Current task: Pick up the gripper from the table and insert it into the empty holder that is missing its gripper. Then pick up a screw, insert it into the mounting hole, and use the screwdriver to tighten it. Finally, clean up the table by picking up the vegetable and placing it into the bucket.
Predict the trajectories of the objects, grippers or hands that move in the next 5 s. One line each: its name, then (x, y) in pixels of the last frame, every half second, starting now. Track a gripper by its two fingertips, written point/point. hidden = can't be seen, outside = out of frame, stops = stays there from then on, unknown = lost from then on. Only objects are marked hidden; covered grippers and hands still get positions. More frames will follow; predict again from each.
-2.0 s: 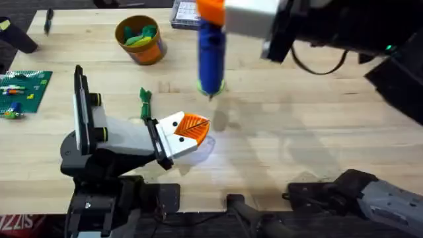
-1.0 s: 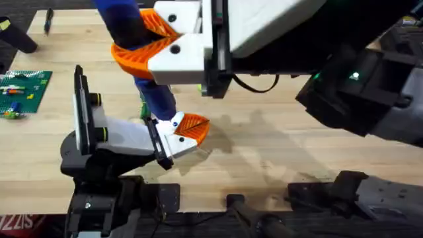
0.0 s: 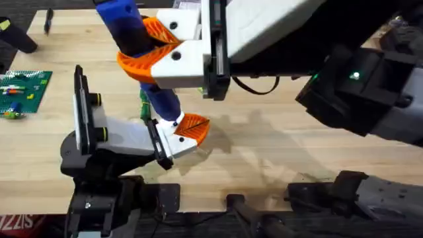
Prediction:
blue electric screwdriver: (143, 60) (143, 60) (143, 60) (143, 60) (143, 60) (142, 60) (140, 58) (133, 48) (161, 32) (266, 40) (264, 52)
right gripper: (118, 55)/(128, 32) (118, 55)/(128, 32) (117, 54)/(128, 32) (117, 53)/(128, 31) (117, 53)/(127, 31) (115, 53)/(126, 32) (113, 51)/(123, 30) (105, 42)/(117, 20) (128, 23)/(144, 2) (260, 48)/(262, 32) (252, 64)/(255, 46)

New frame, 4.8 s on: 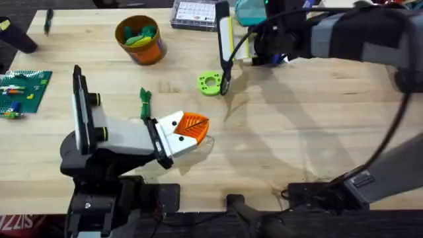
green toy asparagus bundle: (145, 104) (145, 104) (145, 104) (145, 104) (145, 104) (145, 104) (145, 104) (145, 104) (142, 82) (132, 27) (126, 14)
left gripper: (208, 118)/(209, 120) (208, 118)/(209, 120) (206, 114)/(211, 126) (171, 104)/(193, 111) (137, 93)/(176, 95) (116, 89)/(163, 88) (116, 96)/(160, 93) (132, 105)/(159, 103) (135, 82)/(148, 81) (126, 25)/(138, 24) (120, 9)/(131, 8)
right gripper: (254, 63)/(257, 46) (249, 67)/(252, 45) (245, 85)/(254, 32) (275, 71)/(292, 33) (305, 57)/(329, 35) (317, 53)/(343, 37) (316, 55)/(342, 39) stops

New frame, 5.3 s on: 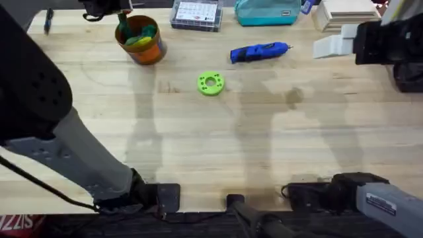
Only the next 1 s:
green toy asparagus bundle: (124, 22) (131, 25) (135, 30)
left gripper: (118, 17)/(128, 15) (124, 20)/(136, 18) (114, 29)/(149, 22)

